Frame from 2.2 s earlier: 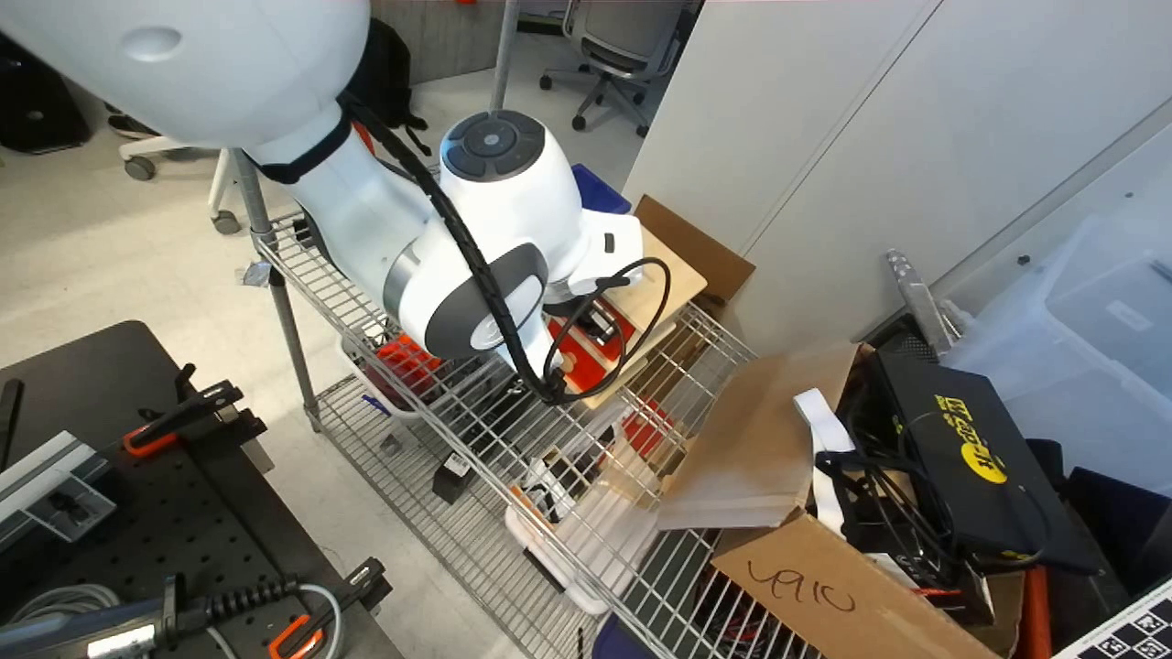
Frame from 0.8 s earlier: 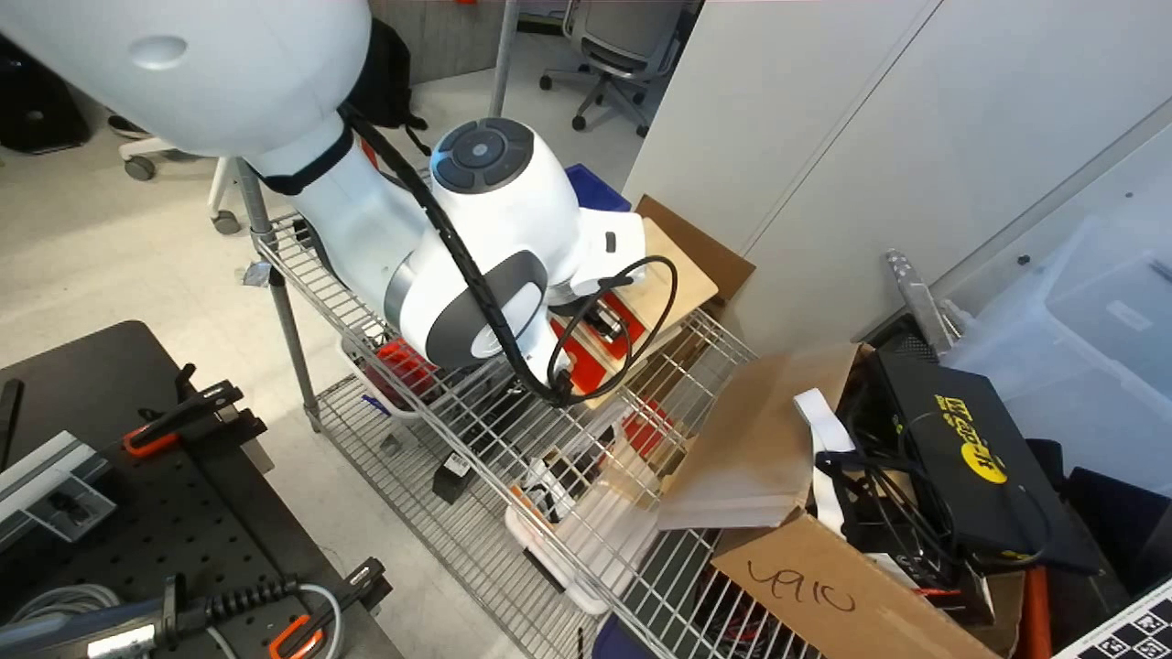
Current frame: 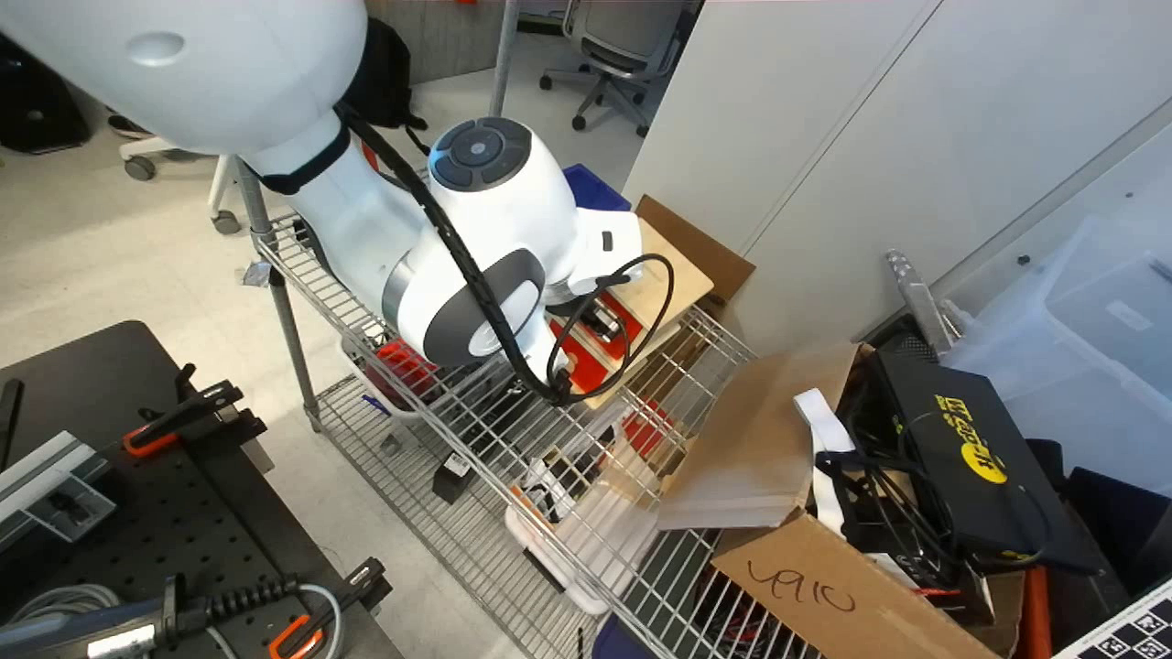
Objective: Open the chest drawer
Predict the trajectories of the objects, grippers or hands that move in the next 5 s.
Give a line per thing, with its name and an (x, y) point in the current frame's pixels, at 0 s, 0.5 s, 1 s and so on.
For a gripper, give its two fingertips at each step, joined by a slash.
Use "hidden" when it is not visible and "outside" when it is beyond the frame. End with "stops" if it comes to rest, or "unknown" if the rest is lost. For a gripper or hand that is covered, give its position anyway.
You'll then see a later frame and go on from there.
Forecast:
gripper: (599, 329)/(586, 318) (597, 330)/(584, 320) (597, 330)/(584, 320) (596, 331)/(582, 320) (588, 332)/(575, 321) (588, 332)/(574, 322) (586, 333)/(572, 323) (579, 337)/(566, 326) (579, 337)/(565, 327) (577, 338)/(563, 327) (568, 338)/(554, 328)

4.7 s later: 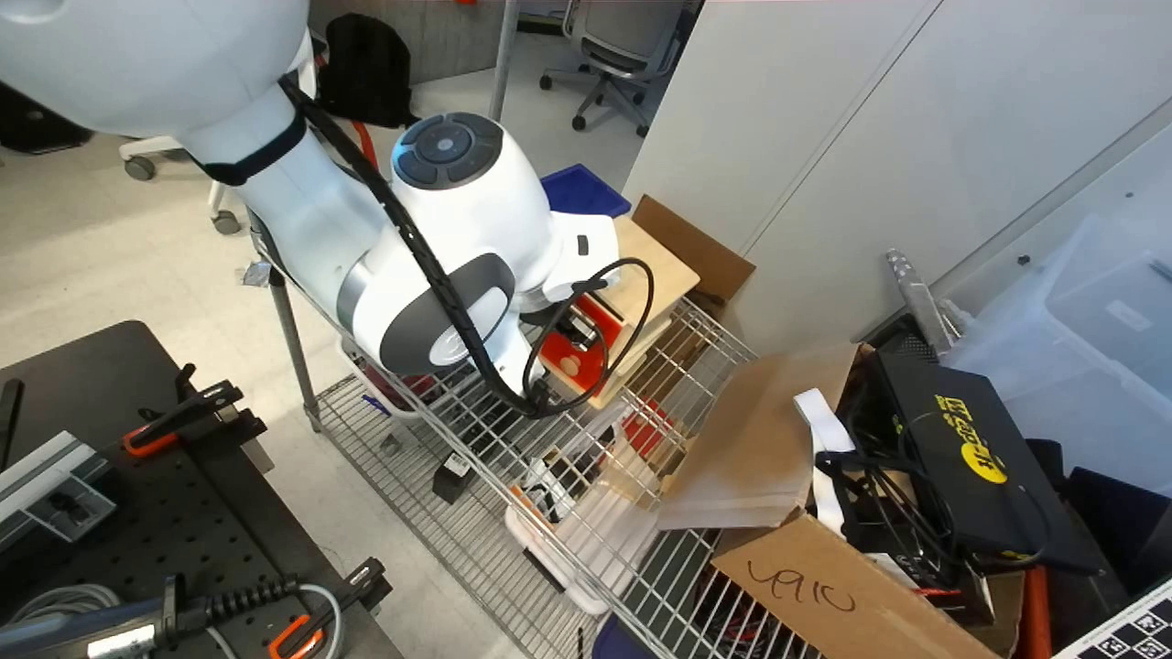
red-fronted wooden drawer: (604, 297) (599, 295) (599, 295) (599, 295) (599, 295) (600, 301) (601, 306) (597, 308) (593, 308) (589, 309) (584, 311)

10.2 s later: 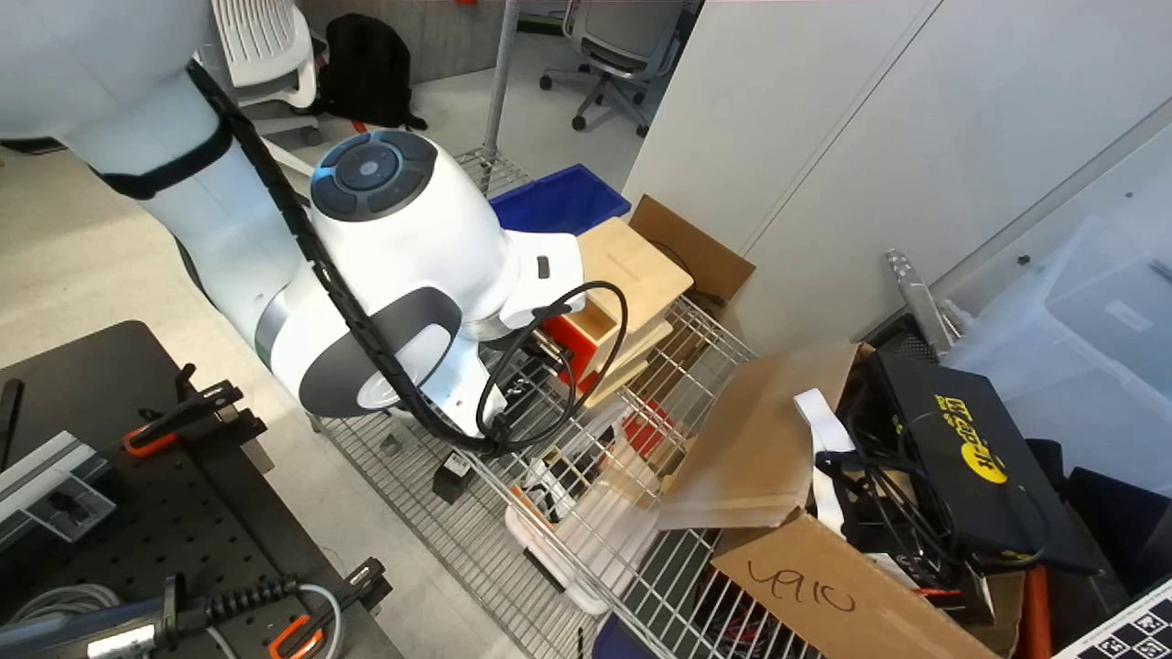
gripper: (548, 357)/(534, 346) (548, 357)/(533, 346) (546, 357)/(531, 345) (545, 357)/(530, 346) (546, 357)/(531, 346) (561, 361)/(521, 332) (568, 362)/(516, 323) (568, 362)/(516, 323) (566, 355)/(513, 316) (566, 350)/(513, 309) (565, 345)/(511, 304)

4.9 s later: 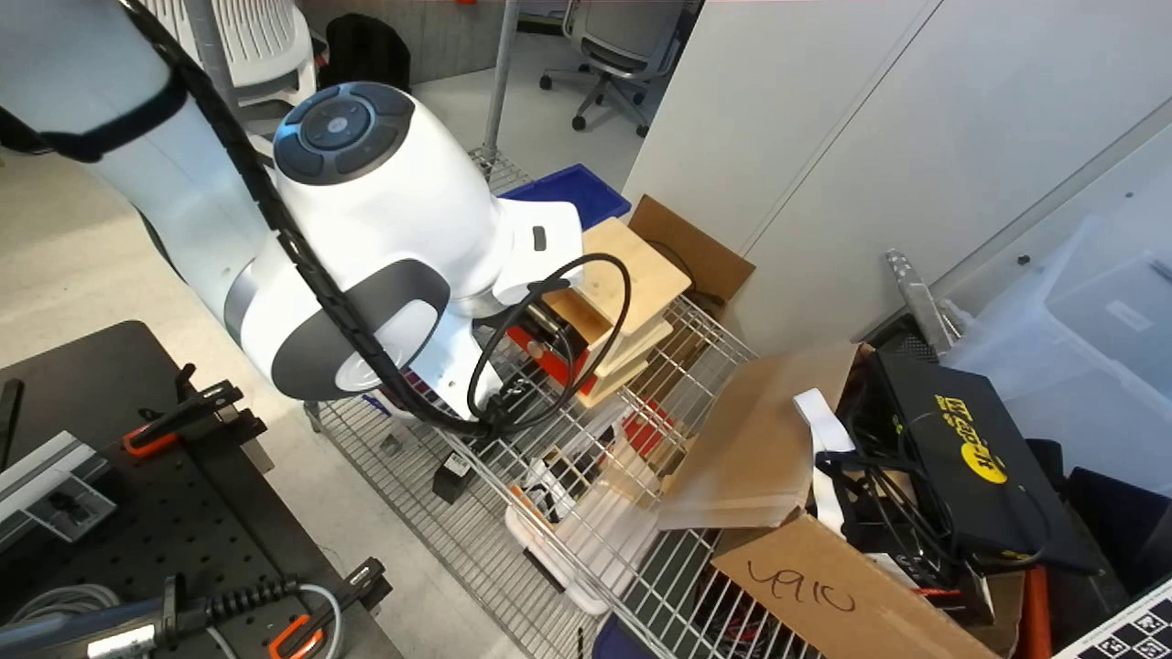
gripper: (566, 347)/(513, 306) (563, 337)/(508, 296) (545, 347)/(490, 303) (541, 380)/(487, 332) (531, 390)/(472, 345) (492, 377)/(427, 340) (449, 374)/(379, 340) (428, 352)/(354, 320) (415, 325)/(339, 295) stops

